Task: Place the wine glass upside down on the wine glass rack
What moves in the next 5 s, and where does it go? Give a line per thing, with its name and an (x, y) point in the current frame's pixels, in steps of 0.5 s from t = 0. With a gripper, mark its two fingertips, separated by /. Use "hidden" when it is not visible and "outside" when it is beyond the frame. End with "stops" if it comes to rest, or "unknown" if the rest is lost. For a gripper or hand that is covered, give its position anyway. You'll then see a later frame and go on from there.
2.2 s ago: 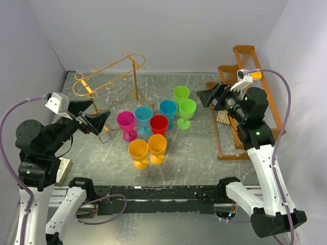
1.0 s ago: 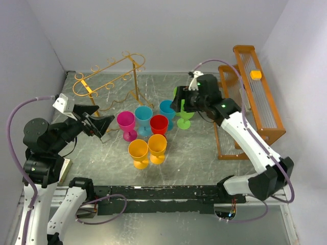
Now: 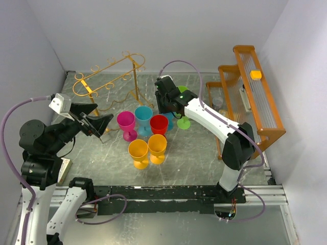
blue plastic wine glass: (168, 113) (168, 112) (171, 106) (178, 96) (182, 89) (184, 87) (180, 90) (179, 90) (180, 90) (178, 89) (172, 90)
robot's left gripper: (97, 104)/(112, 113) (93, 98)/(108, 106) (99, 97)/(111, 101) (120, 97)/(125, 100) (156, 98)/(160, 95) (167, 86)/(170, 81) (164, 78)/(165, 74) (163, 84)/(166, 78) (169, 86)/(172, 80) (168, 81)/(169, 79) (167, 80)/(167, 79)
robot's right gripper: (160, 110)/(164, 109) (160, 110)/(161, 110) (157, 101)/(157, 101) (174, 96)/(175, 96) (183, 91)/(184, 91) (187, 91)/(188, 91) (184, 95)/(184, 95) (184, 92)/(185, 92) (185, 92)/(186, 92) (183, 96)/(183, 96) (180, 102)/(182, 102)

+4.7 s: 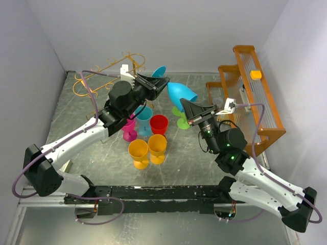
blue plastic wine glass: (177, 90) (168, 91) (158, 96) (150, 103) (147, 107) (145, 106) (146, 102) (147, 98) (148, 89) (147, 83) (147, 80)
robot's left gripper: (168, 79)/(168, 79) (163, 78)/(163, 78) (155, 82)/(156, 82) (151, 91)/(152, 92) (148, 95)/(149, 95) (147, 96)/(148, 96) (136, 90)/(146, 96) (110, 89)/(123, 93) (104, 92)/(117, 95) (103, 94)/(116, 97) (102, 95)/(114, 97)
robot's right gripper: (181, 99)/(182, 99) (179, 103)/(186, 106) (184, 101)/(195, 104) (161, 102)/(173, 100) (153, 91)/(160, 94) (150, 89)/(151, 90) (154, 84)/(155, 84) (149, 82)/(149, 83) (150, 76)/(150, 76) (148, 67)/(148, 67) (148, 65)/(148, 66)

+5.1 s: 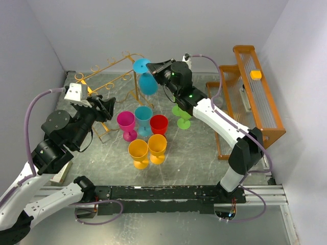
blue plastic wine glass: (147, 80) (146, 81) (147, 80) (139, 83) stops
green plastic wine glass: (186, 112) (186, 112) (186, 112) (186, 112) (186, 112) (186, 112) (186, 112) (186, 112) (187, 113) (193, 106) (185, 97)
robot's left gripper: (102, 95)/(114, 97) (102, 96)/(114, 97) (101, 96)/(113, 98) (101, 96)/(113, 98) (102, 98)/(116, 101) (111, 101)/(126, 108) (110, 103)/(125, 111) (112, 103)/(127, 110) (116, 103)/(131, 110) (124, 100)/(136, 106) (141, 103)/(151, 104)
robot's right gripper: (148, 65)/(148, 65) (146, 66)/(146, 67) (146, 63)/(147, 64) (147, 61)/(152, 69) (167, 67)/(177, 74) (179, 107)/(190, 107) (178, 106)/(185, 105) (179, 109)/(183, 108) (180, 110)/(181, 110) (188, 102)/(189, 102) (186, 96)/(186, 96)

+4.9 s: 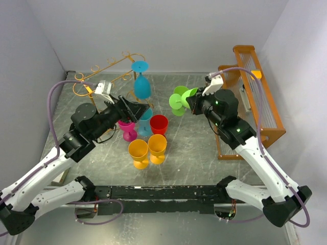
green plastic wine glass: (187, 99) (177, 91) (174, 92) (172, 92) (169, 93) (167, 93) (158, 91) (149, 93) (140, 95) (130, 97) (130, 98)
robot's left gripper: (138, 103)/(148, 105) (151, 101)/(158, 97) (159, 97)/(162, 91) (158, 92)/(159, 88) (156, 91)/(156, 87) (155, 87)/(155, 85) (148, 83)/(148, 83) (142, 80)/(142, 80) (139, 84)/(139, 84) (130, 88)/(130, 88) (127, 87)/(127, 87)
robot's right gripper: (187, 98)/(187, 98) (181, 92)/(182, 92) (183, 95)/(183, 94) (178, 99)/(178, 98) (173, 101)/(173, 101) (172, 103)/(172, 102) (171, 108)/(176, 103) (177, 104)/(187, 100) (170, 103)/(179, 99) (169, 105)/(178, 102) (170, 106)/(179, 102)

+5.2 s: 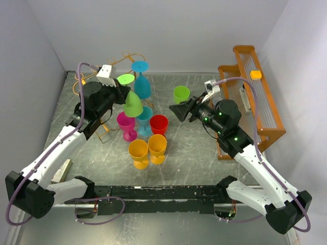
green plastic wine glass: (131, 99) (134, 96) (133, 95) (132, 95) (132, 94) (128, 91) stops
robot's left gripper: (129, 87)/(129, 87) (132, 84)/(132, 84) (130, 84)/(130, 84) (129, 83)/(129, 83) (126, 83)/(131, 83) (122, 85)/(132, 85) (120, 88)/(132, 88) (112, 96)/(124, 101) (93, 102)/(108, 107) (86, 101)/(101, 106) (87, 100)/(102, 104)
robot's right gripper: (170, 106)/(179, 103) (171, 105)/(180, 102) (172, 105)/(181, 102) (172, 105)/(181, 102) (172, 105)/(181, 102) (172, 105)/(181, 102) (171, 106)/(180, 103) (164, 110)/(174, 109) (139, 123)/(148, 120) (136, 119)/(143, 115) (140, 120)/(143, 118)

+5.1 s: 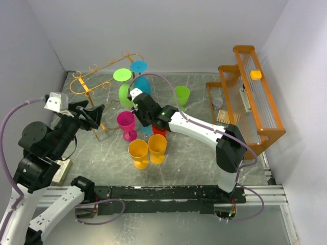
light blue plastic wine glass: (145, 118) (154, 107) (164, 97) (171, 93) (166, 88) (165, 90) (163, 91) (157, 91) (145, 94) (129, 103) (120, 112)
robot's left gripper: (87, 100)/(102, 103) (90, 95)/(105, 98) (107, 93)/(119, 96) (130, 94)/(135, 92) (151, 99)/(153, 95) (151, 91)/(151, 86) (149, 84)/(149, 81) (148, 79)/(148, 79) (136, 74)/(136, 74) (123, 90)/(123, 90) (117, 98)/(117, 98)
robot's right gripper: (141, 119)/(143, 118) (144, 116)/(145, 115) (159, 107)/(159, 107) (169, 99)/(170, 98) (168, 96)/(169, 96) (168, 100)/(168, 100) (163, 105)/(164, 104) (159, 109)/(160, 108) (164, 115)/(172, 108) (161, 116)/(170, 110) (158, 116)/(168, 109)

